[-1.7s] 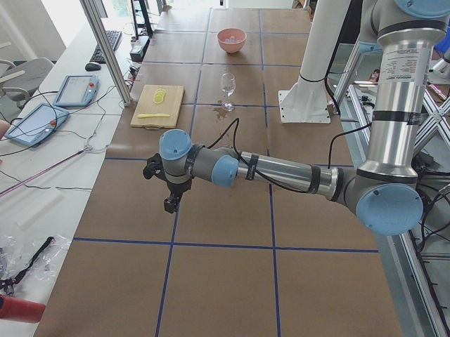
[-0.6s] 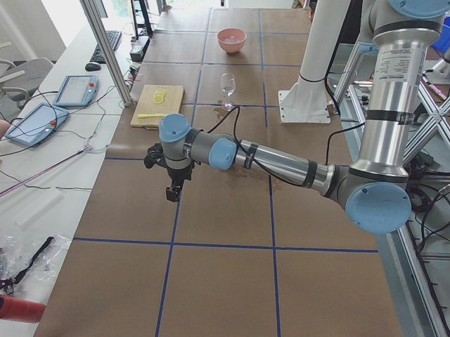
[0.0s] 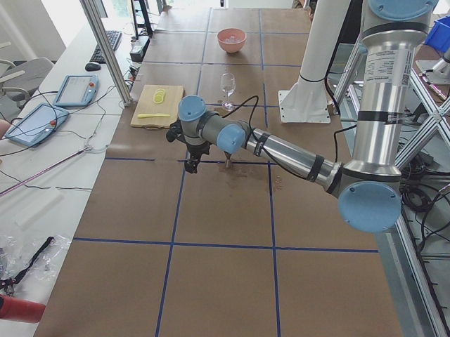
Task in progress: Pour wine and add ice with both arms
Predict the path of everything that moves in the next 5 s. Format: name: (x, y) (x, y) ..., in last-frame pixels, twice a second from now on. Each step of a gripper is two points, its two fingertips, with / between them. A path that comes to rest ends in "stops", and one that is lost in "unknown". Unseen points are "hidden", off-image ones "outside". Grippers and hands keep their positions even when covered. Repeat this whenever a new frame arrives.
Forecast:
robot's left gripper: (195, 172)/(207, 155) (220, 152)/(227, 139) (246, 155)/(252, 140) (258, 163)/(260, 147) (252, 168)/(252, 153) (243, 168)/(242, 153) (236, 165)/(237, 151) (234, 162)/(235, 151) (233, 162)/(234, 149) (229, 166)/(230, 153) (228, 165)/(228, 155)

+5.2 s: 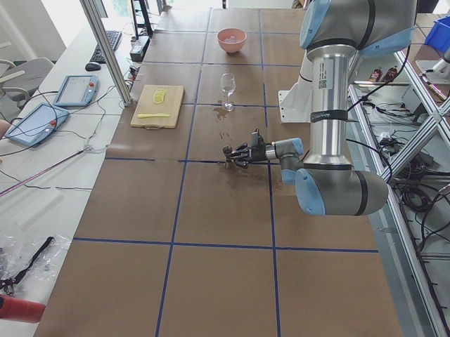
steel jigger: (228, 157) (228, 156) (227, 152) (226, 148) (225, 126) (225, 104) (225, 85) (228, 83) (229, 80) (226, 79) (223, 78)
robot's left gripper: (227, 161)/(227, 156) (227, 161)/(227, 154) (226, 160)/(226, 156) (225, 151)/(225, 147) (222, 133)/(223, 130) (222, 103)/(223, 100) (221, 87)/(223, 86) (225, 85)/(227, 85) (226, 82)/(229, 83) (224, 82)/(226, 83) (220, 82)/(222, 84)

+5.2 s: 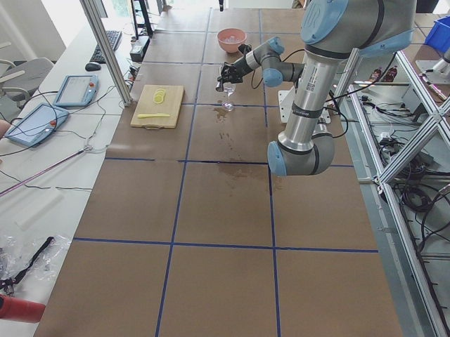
steel jigger: (221, 78) (221, 78) (221, 78) (219, 84) (217, 90) (216, 110) (216, 134) (216, 152) (217, 159) stops
robot's left gripper: (218, 81)/(221, 83) (218, 79)/(221, 82) (218, 78)/(221, 81) (215, 74)/(218, 77) (214, 90)/(216, 92) (215, 114)/(217, 114) (215, 146)/(217, 143) (214, 159)/(215, 156) (217, 164)/(217, 160) stops

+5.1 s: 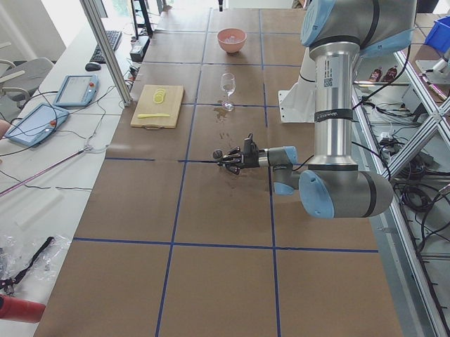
steel jigger: (219, 160) (223, 160) (227, 161) (229, 162) (230, 163) (231, 163) stops
robot's left gripper: (219, 164)/(219, 160) (223, 165)/(223, 162) (224, 165)/(225, 162) (226, 167)/(227, 163) (228, 166)/(229, 163) (228, 168)/(229, 164) (228, 169)/(229, 164) (230, 172)/(232, 162) (233, 172)/(238, 159) (235, 173)/(242, 161) (239, 186)/(249, 175)

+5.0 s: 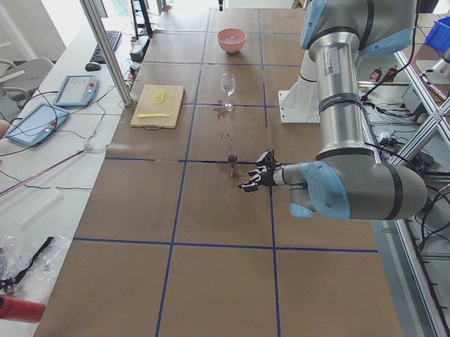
clear ice cube: (232, 40) (232, 40) (232, 40) (232, 40) (232, 40) (232, 40) (232, 39) (229, 42) (226, 50) (224, 57) (229, 66)
robot's left gripper: (239, 185)/(249, 174) (239, 203)/(252, 193) (231, 210)/(245, 198) (220, 210)/(233, 194) (216, 207)/(229, 190) (218, 208)/(230, 191) (215, 215)/(227, 197) (212, 221)/(222, 202) (191, 228)/(203, 208) (186, 227)/(198, 207) (187, 225)/(199, 205)
robot's right gripper: (222, 14)/(222, 13) (224, 19)/(225, 17) (232, 31)/(234, 27) (232, 39)/(234, 34) (233, 42)/(234, 37) (233, 44)/(234, 41) (233, 42)/(233, 40) (227, 38)/(228, 37) (222, 45)/(223, 45) (225, 60)/(226, 60) (231, 72)/(233, 72)

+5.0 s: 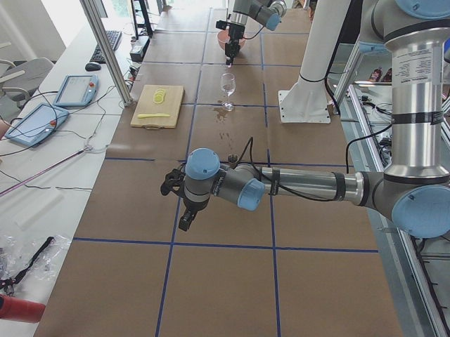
clear ice cube: (229, 66) (229, 70) (228, 74) (228, 84) (228, 90) stops
robot's left gripper: (187, 225)/(199, 205) (187, 224)/(200, 203) (189, 222)/(202, 202) (189, 222)/(202, 202) (189, 222)/(202, 201) (189, 222)/(202, 201) (189, 222)/(202, 202) (195, 227)/(207, 206) (205, 237)/(216, 215) (209, 236)/(218, 213) (208, 234)/(217, 211)
robot's right gripper: (231, 71)/(233, 71) (229, 77)/(231, 76) (227, 75)/(232, 75) (224, 63)/(232, 63) (221, 39)/(226, 37) (219, 19)/(221, 16) (220, 11)/(221, 8) (224, 8)/(223, 2) stops

